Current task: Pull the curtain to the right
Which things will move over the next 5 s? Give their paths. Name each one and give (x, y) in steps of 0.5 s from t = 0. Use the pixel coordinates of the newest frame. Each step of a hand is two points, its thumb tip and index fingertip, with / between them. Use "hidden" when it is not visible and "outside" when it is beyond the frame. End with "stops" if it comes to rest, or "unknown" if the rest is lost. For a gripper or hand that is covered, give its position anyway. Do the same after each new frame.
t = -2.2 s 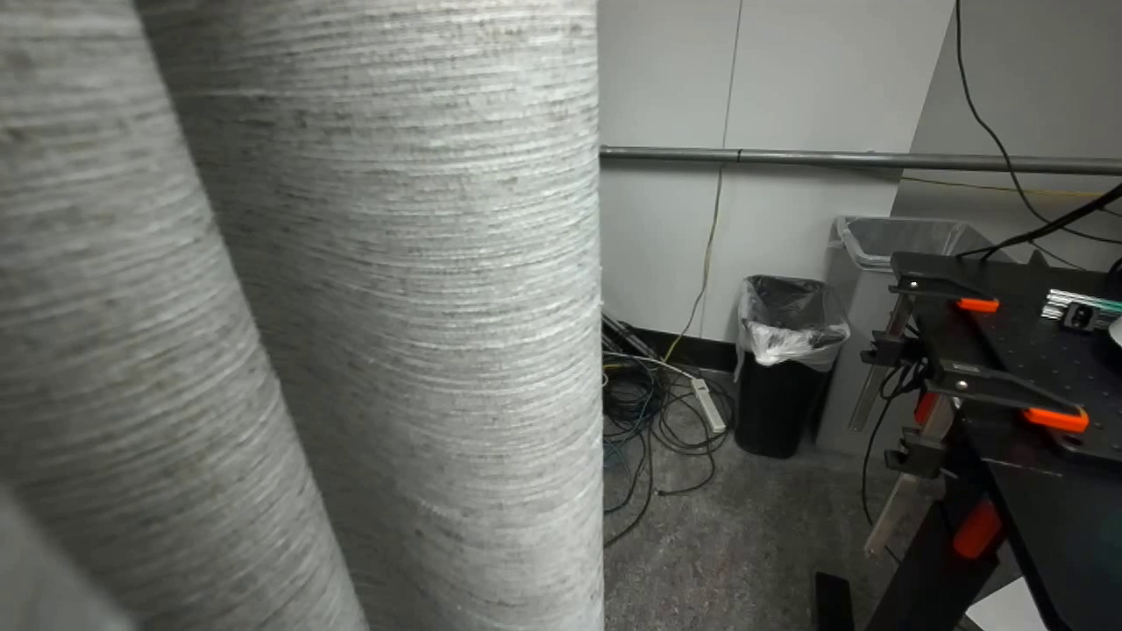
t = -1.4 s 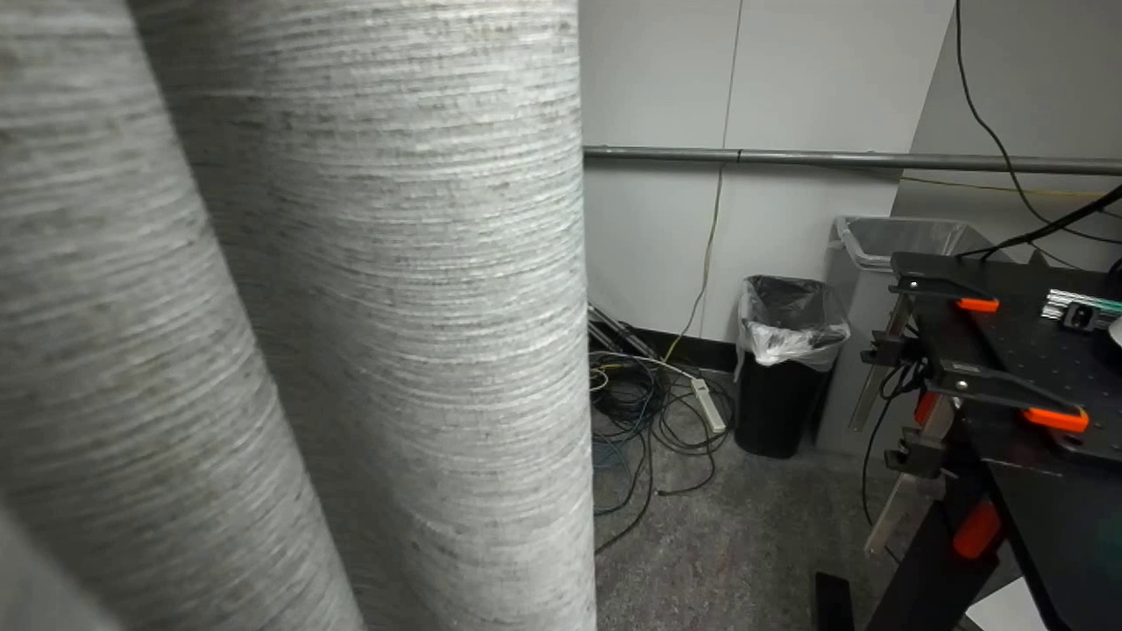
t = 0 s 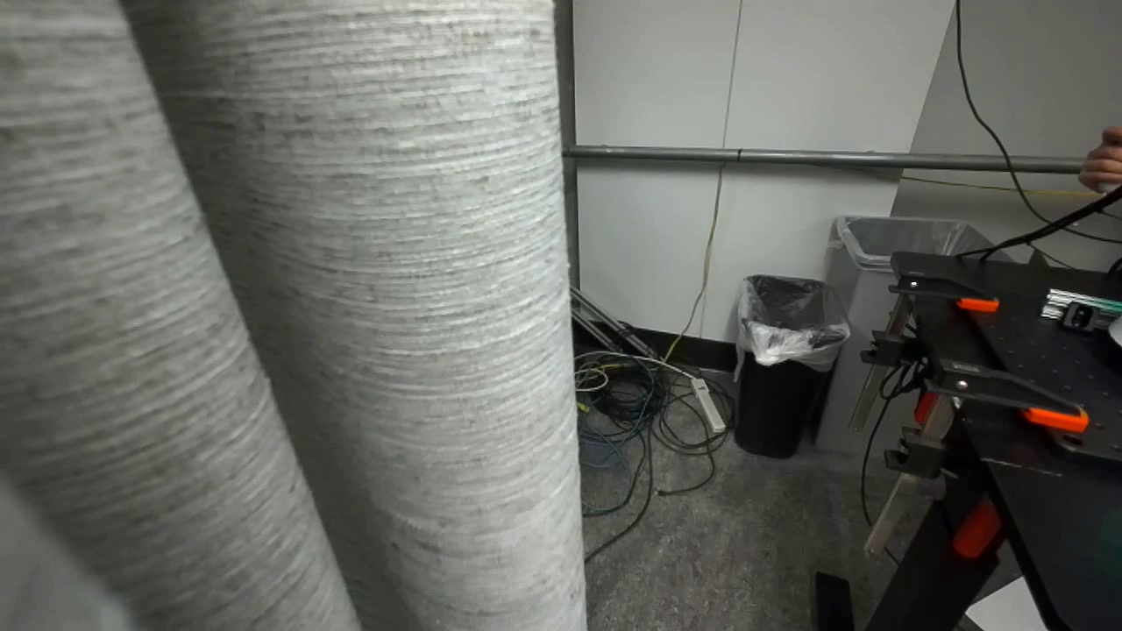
gray textured curtain: (284, 321) (281, 322) (284, 319) (298, 310) (326, 308) (348, 307) (354, 309) (353, 312) (346, 312) stops
human hand: (1120, 123)/(1104, 135) (1107, 103)/(1072, 122) (1097, 98)/(1064, 114) (1115, 100)/(1087, 116) outside (1120, 112)/(1115, 123) (1119, 120)/(1099, 134) (1117, 131)/(1081, 148) (1118, 136)/(1090, 151) (1120, 132)/(1098, 144) (1120, 128)/(1099, 140)

